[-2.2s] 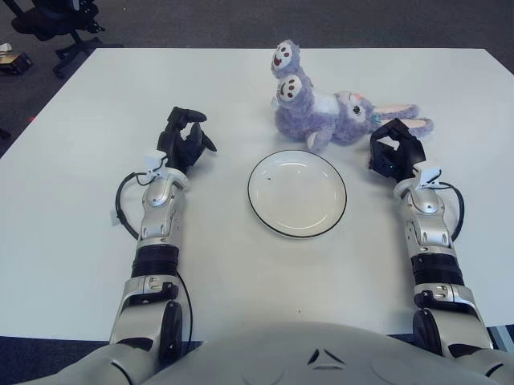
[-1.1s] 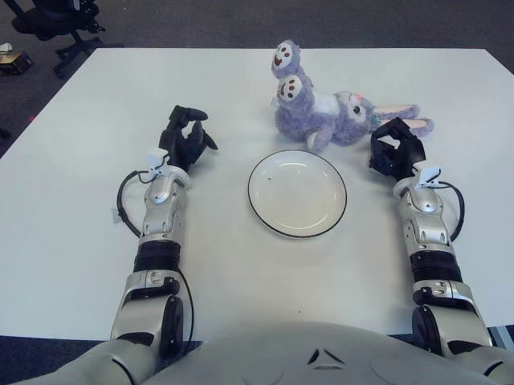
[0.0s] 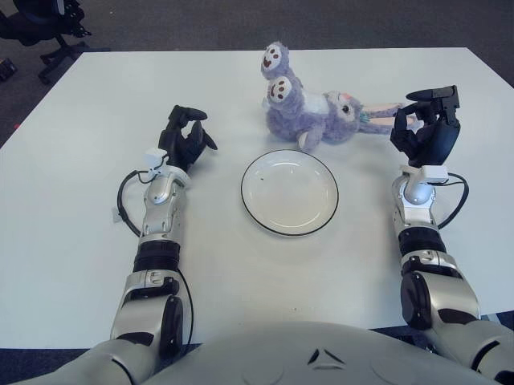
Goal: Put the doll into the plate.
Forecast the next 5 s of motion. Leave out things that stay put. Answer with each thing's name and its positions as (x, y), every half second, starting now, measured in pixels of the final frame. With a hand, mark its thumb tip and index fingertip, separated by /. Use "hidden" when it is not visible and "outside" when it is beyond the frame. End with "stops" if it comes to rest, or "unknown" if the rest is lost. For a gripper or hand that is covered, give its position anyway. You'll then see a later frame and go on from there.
purple plush bunny doll: (316, 111) (324, 112) (334, 113) (331, 111) (327, 111) stops
left robot hand: (198, 121)/(207, 117) (200, 121)/(208, 117) (203, 122)/(212, 117) (207, 122)/(215, 116) (211, 122)/(218, 117) (212, 122)/(218, 118) (213, 122)/(219, 118) (214, 123)/(219, 118) stops
right robot hand: (400, 111)/(406, 97) (385, 113)/(399, 94) (360, 138)/(385, 94) (365, 146)/(392, 82) (373, 141)/(397, 70) (376, 135)/(396, 63) (375, 128)/(386, 56) (372, 120)/(374, 49) (365, 117)/(361, 54) (352, 122)/(346, 71) (343, 124)/(334, 79)

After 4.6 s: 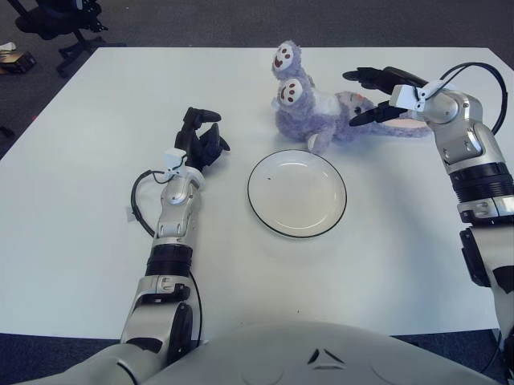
purple plush bunny doll: (326, 111) (326, 111) (325, 110) (324, 107) (324, 107) (325, 106) (328, 108) (331, 109) (335, 106) (341, 106) (345, 107)
right robot hand: (349, 124)/(342, 75) (341, 124)/(333, 80) (341, 127)/(329, 86) (335, 127)/(327, 85) (334, 128)/(329, 84) (335, 133)/(330, 87) (337, 137)/(330, 90) (339, 139)/(331, 92) (340, 134)/(339, 93) (343, 131)/(347, 92) (348, 131)/(351, 92)

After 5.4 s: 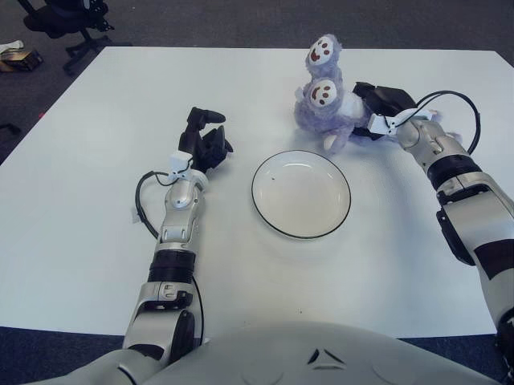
purple plush bunny doll: (347, 107) (350, 100) (347, 94) (344, 92) (339, 113) (338, 133) (336, 152) (330, 161) (321, 167) (297, 186) (311, 198)
right robot hand: (352, 131)/(353, 91) (354, 127)/(356, 82) (356, 117)/(351, 74) (358, 110)/(346, 70) (355, 124)/(346, 81) (352, 140)/(344, 96) (348, 155)/(338, 113) (344, 163)/(331, 121) (341, 169)/(319, 124) (341, 183)/(289, 135) (345, 176)/(294, 108)

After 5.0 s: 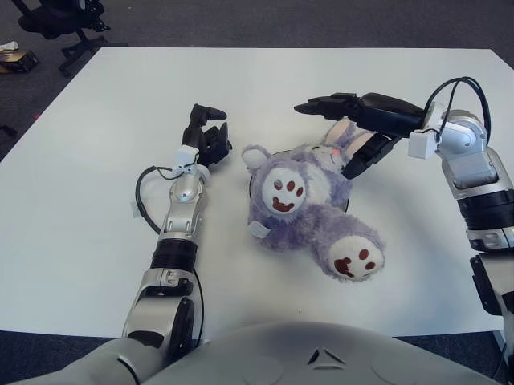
left robot hand: (226, 122)/(226, 116) (226, 122)/(226, 116) (225, 123)/(226, 117) (225, 123)/(226, 117) (225, 123)/(226, 117) (223, 123)/(225, 117) (220, 122)/(222, 118) (217, 122)/(219, 117) (213, 121)/(216, 117) stops
right robot hand: (345, 176)/(294, 108) (365, 160)/(311, 86) (373, 123)/(336, 42) (370, 101)/(358, 36) (367, 92)/(367, 53) (364, 104)/(371, 78) (375, 110)/(375, 100) (389, 108)/(374, 122) (373, 117)/(367, 125) (374, 121)/(366, 123) (369, 126)/(363, 125)

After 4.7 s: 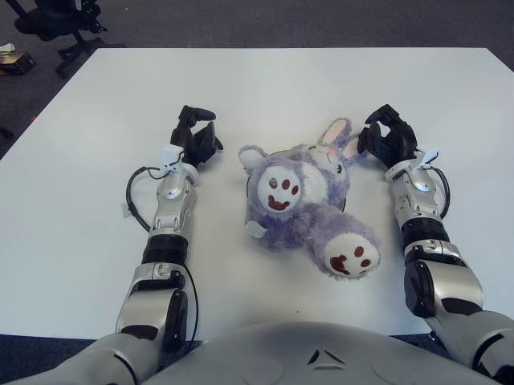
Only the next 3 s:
right robot hand: (374, 123)/(365, 123) (365, 128)/(362, 126) (367, 132)/(363, 129) (365, 140)/(361, 136) (371, 135)/(366, 130) (373, 132)/(369, 128) (374, 132)/(370, 128)

